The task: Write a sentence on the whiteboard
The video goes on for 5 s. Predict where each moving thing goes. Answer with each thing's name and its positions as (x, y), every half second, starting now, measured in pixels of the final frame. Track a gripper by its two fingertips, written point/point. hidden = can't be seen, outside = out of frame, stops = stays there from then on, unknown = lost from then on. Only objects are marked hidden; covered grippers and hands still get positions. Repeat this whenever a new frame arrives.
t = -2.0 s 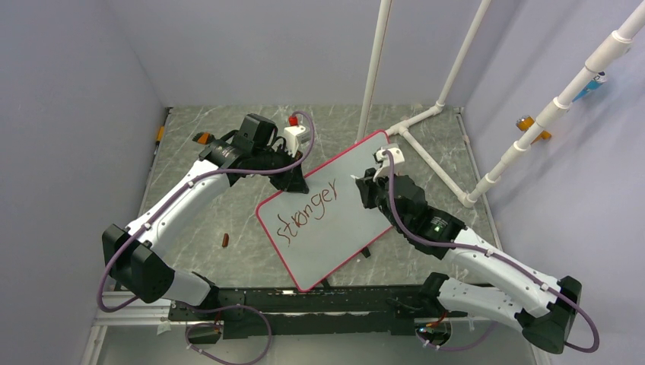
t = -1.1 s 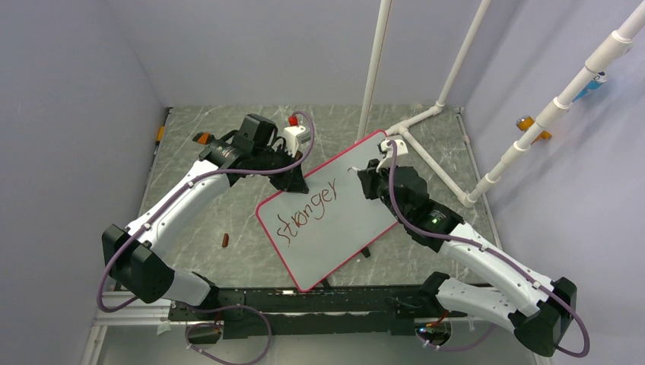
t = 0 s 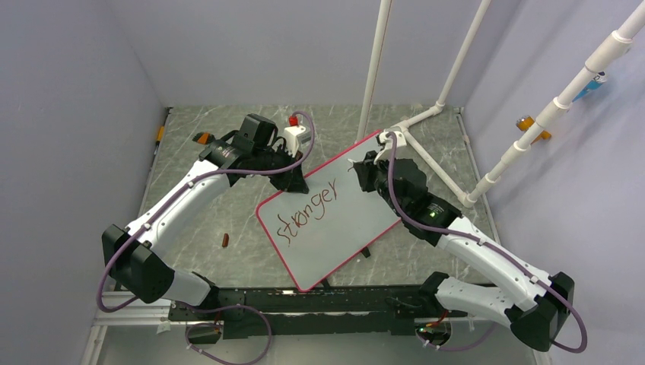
white marker pen: (359, 165) (360, 172) (362, 178) (365, 186) (366, 180) (368, 174) (367, 167) (364, 163) (366, 170) (371, 183) (369, 180)
robot's right gripper: (356, 163)/(359, 163) (356, 166)/(359, 165) (359, 178)/(362, 177) (362, 186)/(365, 185) (362, 177)/(365, 177) (369, 174)/(372, 173) (361, 164)/(364, 163) (360, 160)/(363, 159) (362, 168)/(365, 167) (367, 182)/(370, 182) (365, 178)/(368, 178)

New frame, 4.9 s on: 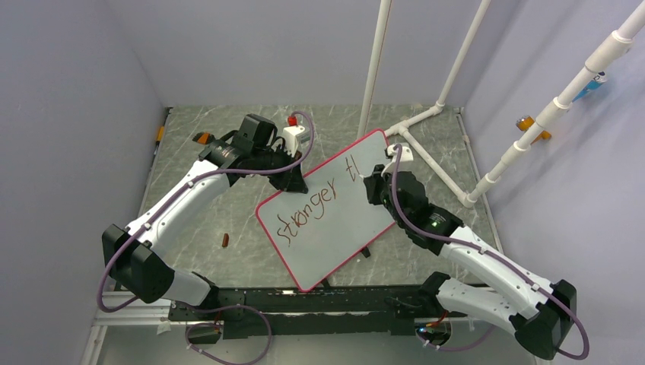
white marker pen: (370, 180) (367, 172) (368, 169) (369, 170) (376, 176) (380, 176) (377, 173) stops
robot's right gripper: (365, 179)/(368, 179) (362, 171)/(366, 171) (364, 166)/(367, 166) (366, 169)/(369, 169) (369, 177)/(372, 176) (377, 176)/(380, 175) (374, 172)/(377, 172) (375, 165)/(378, 164) (373, 162)/(377, 162) (370, 162)/(373, 162) (370, 170)/(374, 170)

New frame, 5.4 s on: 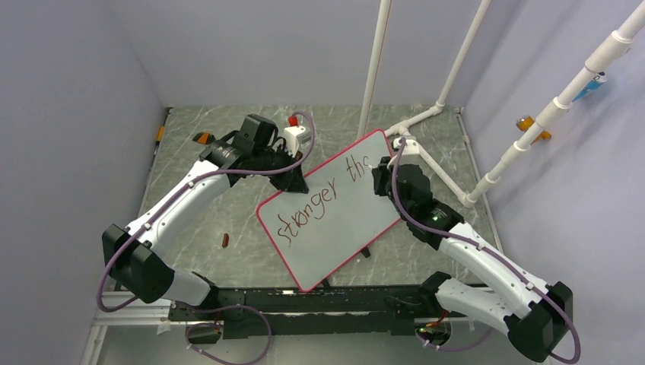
white marker pen: (379, 171) (379, 164) (378, 162) (379, 167) (381, 168) (384, 167) (383, 164) (382, 162) (386, 161) stops
robot's right gripper: (373, 170)/(377, 170) (373, 163)/(376, 163) (372, 162)/(375, 161) (373, 166)/(377, 166) (376, 168)/(379, 168) (380, 166)/(384, 166) (385, 158)/(388, 158) (379, 160)/(382, 160) (382, 159)/(384, 159) (387, 155)/(390, 155) (386, 153)/(388, 153)

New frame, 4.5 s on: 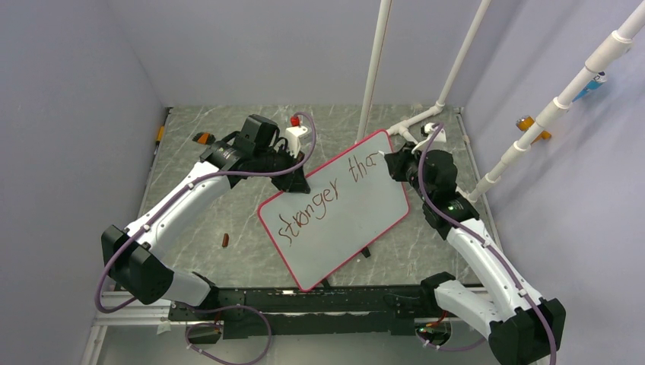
white marker pen: (390, 158) (388, 156) (383, 154) (385, 160) (388, 168) (391, 165) (403, 154) (403, 154) (382, 167) (356, 200) (360, 198)
robot's right gripper: (387, 155)/(390, 155) (385, 153)/(388, 153) (381, 151)/(384, 151) (382, 158)/(385, 158) (385, 167)/(387, 167) (389, 165)/(392, 165) (400, 148)/(403, 148) (400, 151)/(403, 152) (383, 162)/(386, 162) (355, 195)/(358, 193) (349, 205)/(351, 203)

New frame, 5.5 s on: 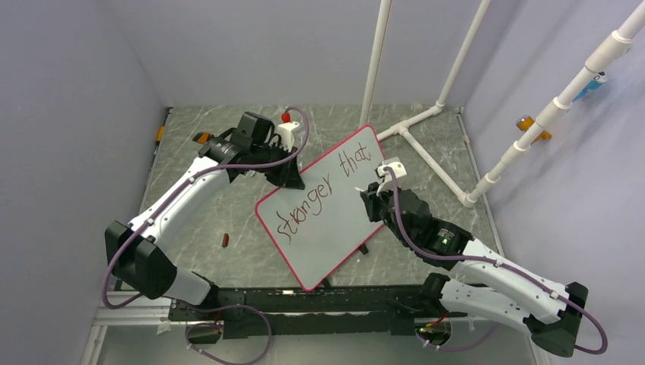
white marker pen: (367, 194) (359, 197) (349, 206) (343, 215) (337, 224) (330, 232) (322, 237) (313, 239) (312, 241) (310, 243) (309, 247)
robot's right gripper: (362, 192)/(365, 191) (359, 192)/(362, 191) (345, 205)/(347, 203) (339, 214)/(341, 212) (334, 223)/(336, 221) (326, 232)/(328, 229) (320, 236)/(322, 233) (309, 239)/(311, 236) (306, 239)/(308, 236) (303, 237)/(305, 234) (306, 245)/(308, 242)

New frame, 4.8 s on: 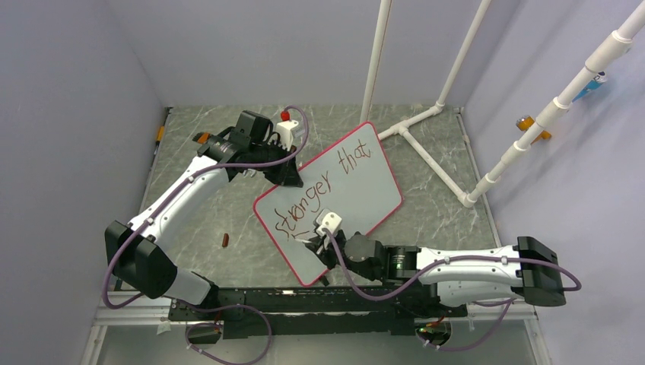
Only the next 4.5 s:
white marker pen: (309, 244) (306, 252) (301, 259) (297, 265) (299, 262) (302, 259) (310, 254) (317, 250) (325, 250) (327, 249)
robot's right gripper: (306, 242)/(308, 240) (304, 262)/(306, 259) (303, 270)/(305, 267) (302, 258)/(304, 255) (308, 249)/(310, 246) (310, 256)/(312, 253) (300, 266)/(302, 263) (306, 245)/(309, 242) (321, 242)/(324, 240) (323, 243)/(326, 241)

